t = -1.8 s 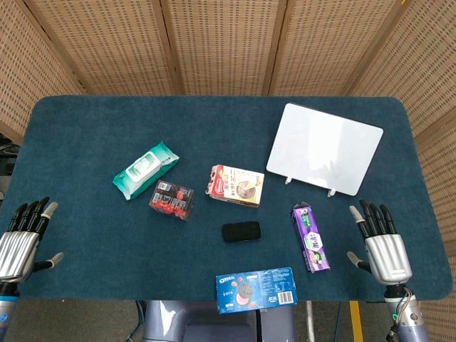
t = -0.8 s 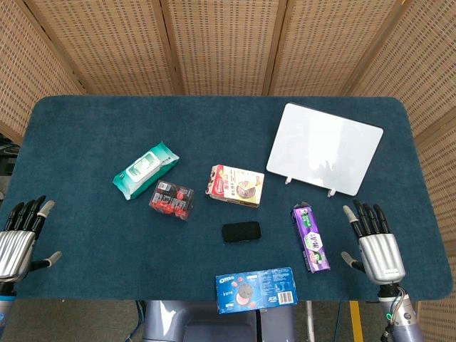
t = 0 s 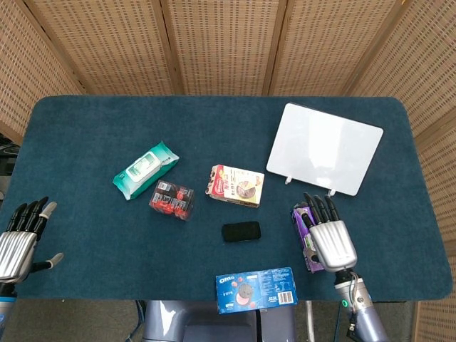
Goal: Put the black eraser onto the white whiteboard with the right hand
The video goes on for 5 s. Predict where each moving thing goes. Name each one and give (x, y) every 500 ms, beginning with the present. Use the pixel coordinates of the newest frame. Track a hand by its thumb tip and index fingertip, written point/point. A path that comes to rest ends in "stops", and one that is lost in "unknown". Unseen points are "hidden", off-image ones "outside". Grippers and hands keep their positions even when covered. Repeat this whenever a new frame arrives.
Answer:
black eraser: (241, 232) (241, 232) (241, 232) (241, 232) (241, 232) (241, 232) (241, 232) (241, 232) (241, 231) (243, 231) (249, 222)
right hand: (305, 249)/(298, 209) (268, 258)/(260, 222) (257, 255)/(250, 224) (249, 251)/(241, 221) (248, 248)/(239, 218) (246, 245)/(238, 216) (244, 243)/(235, 217) (242, 242)/(232, 217) (242, 241)/(231, 218) (242, 240)/(232, 217) (246, 232)/(237, 209)

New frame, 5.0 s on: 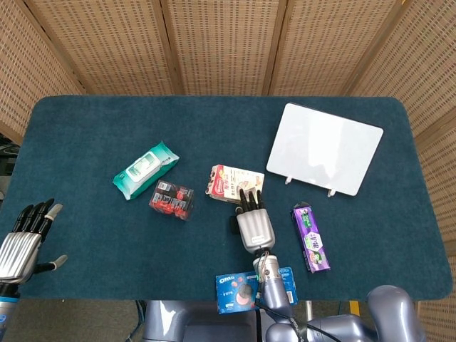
black eraser: (249, 222) (259, 205) (269, 182) (290, 151) (327, 133) (327, 141) (333, 141) (337, 141) (338, 143) stops
right hand: (246, 232)/(237, 209) (255, 216)/(249, 192) (266, 195)/(261, 167) (284, 162)/(285, 134) (320, 143)/(328, 113) (321, 152)/(328, 124) (327, 153)/(335, 124) (331, 154)/(340, 124) (331, 156)/(342, 126) stops

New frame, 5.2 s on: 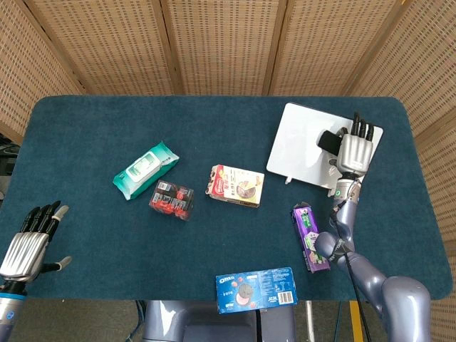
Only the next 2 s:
right hand: (331, 159)/(343, 129) (332, 159)/(344, 129) (328, 161)/(342, 127) (321, 163)/(338, 123) (324, 181)/(338, 138)

